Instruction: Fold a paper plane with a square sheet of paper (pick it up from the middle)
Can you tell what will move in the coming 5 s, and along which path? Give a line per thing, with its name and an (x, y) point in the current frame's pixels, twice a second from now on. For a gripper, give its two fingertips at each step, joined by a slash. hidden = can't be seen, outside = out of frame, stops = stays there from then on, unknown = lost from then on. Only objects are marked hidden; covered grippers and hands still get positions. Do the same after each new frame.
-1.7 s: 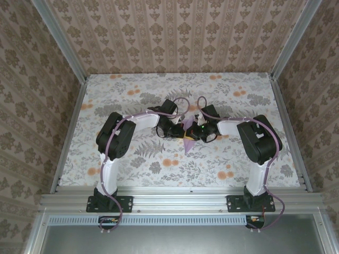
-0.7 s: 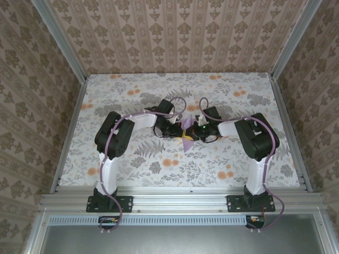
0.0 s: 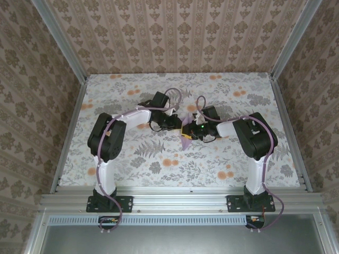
robot's right gripper: (180, 134)/(182, 136) (180, 134)/(182, 136) (181, 134)/(182, 136) (181, 135)/(182, 136) (181, 139)/(183, 140) (180, 141)/(182, 141) (180, 144)/(182, 144) (179, 145)/(181, 145) (177, 145)/(179, 146) (176, 147)/(178, 148) (174, 149)/(176, 150)

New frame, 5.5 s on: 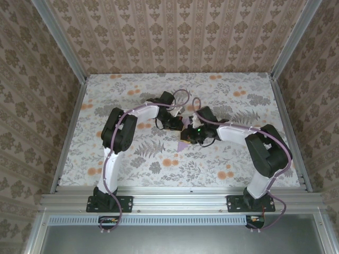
robot's left gripper: (182, 131)/(182, 131) (182, 131)/(182, 131) (182, 131)/(182, 131) (181, 130)/(182, 130) (181, 137)/(182, 137) (185, 145)/(186, 145) (181, 144)/(181, 144) stops
robot's right gripper: (180, 140)/(181, 140) (187, 132)/(188, 133) (187, 130)/(188, 132) (187, 131)/(188, 132) (187, 131)/(188, 132) (187, 131)/(188, 132) (186, 131)/(188, 132) (186, 127)/(188, 129) (185, 127)/(187, 128) (190, 124)/(192, 125) (192, 118)/(194, 119)

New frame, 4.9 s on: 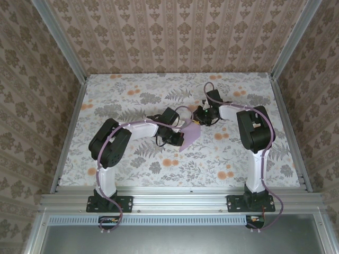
purple folded paper: (191, 133) (191, 133) (191, 133) (190, 133) (190, 132) (189, 132) (189, 133) (189, 133) (188, 130) (185, 122) (181, 111)
robot's left gripper: (181, 144)/(181, 144) (181, 144)/(181, 144) (181, 144)/(181, 144) (181, 139)/(183, 140) (179, 135)/(183, 136) (179, 135)/(183, 136) (179, 136)/(181, 136) (178, 135)/(180, 136) (176, 134)/(180, 135) (165, 123)/(172, 123) (162, 129)/(171, 125)
robot's right gripper: (192, 119)/(194, 121) (194, 116)/(196, 117) (193, 120)/(197, 123) (189, 128)/(194, 131) (188, 126)/(193, 130) (187, 126)/(192, 129) (184, 124)/(189, 128) (181, 128)/(185, 131) (183, 130)/(183, 131) (180, 118)/(180, 118) (177, 108)/(177, 108)

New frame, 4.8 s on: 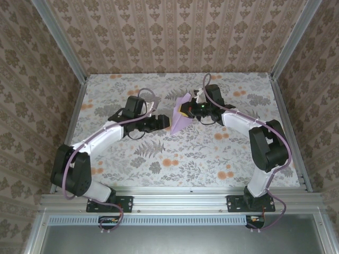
purple folded paper: (182, 114) (179, 108) (179, 109) (179, 110) (172, 104) hidden hidden hidden hidden (177, 140) (178, 140)
robot's left gripper: (161, 127)/(170, 124) (167, 124)/(173, 119) (171, 119)/(173, 117) (173, 118)/(173, 117) (165, 114)/(165, 114) (148, 123)/(148, 123) (166, 141)/(167, 142) (176, 149)/(180, 155) (173, 137)/(181, 141) (155, 135)/(163, 135) (157, 134)/(164, 133)
robot's right gripper: (178, 111)/(178, 111) (176, 104)/(176, 104) (176, 104)/(176, 105) (176, 104)/(176, 105) (184, 103)/(188, 109) (193, 108)/(198, 114) (200, 117)/(205, 122) (201, 120)/(206, 126) (192, 131)/(197, 134) (176, 144)/(179, 145) (179, 146)/(180, 146)

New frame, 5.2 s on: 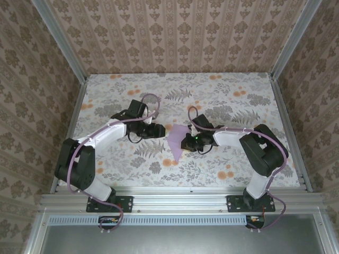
robot's left gripper: (157, 135)/(164, 135) (159, 140)/(167, 139) (166, 144)/(172, 142) (169, 142)/(174, 141) (170, 143)/(173, 142) (173, 142)/(174, 142) (179, 141)/(180, 141) (180, 144)/(182, 144) stops

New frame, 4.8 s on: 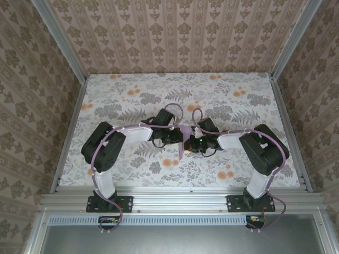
robot's left gripper: (181, 141)/(182, 140) (182, 143)/(183, 142) (182, 143)/(184, 142) (183, 141)/(185, 141) (185, 141)/(187, 141) (183, 142)/(187, 141) (185, 141)/(189, 141) (186, 141)/(189, 140) (186, 140)/(188, 140) stops
robot's right gripper: (184, 149)/(184, 149) (185, 148)/(185, 149) (188, 143)/(189, 144) (187, 144)/(188, 145) (187, 144)/(188, 145) (187, 144)/(188, 145) (191, 141)/(191, 141) (190, 138)/(191, 138) (190, 140)/(190, 140) (189, 139)/(189, 140) (187, 140)/(187, 140)

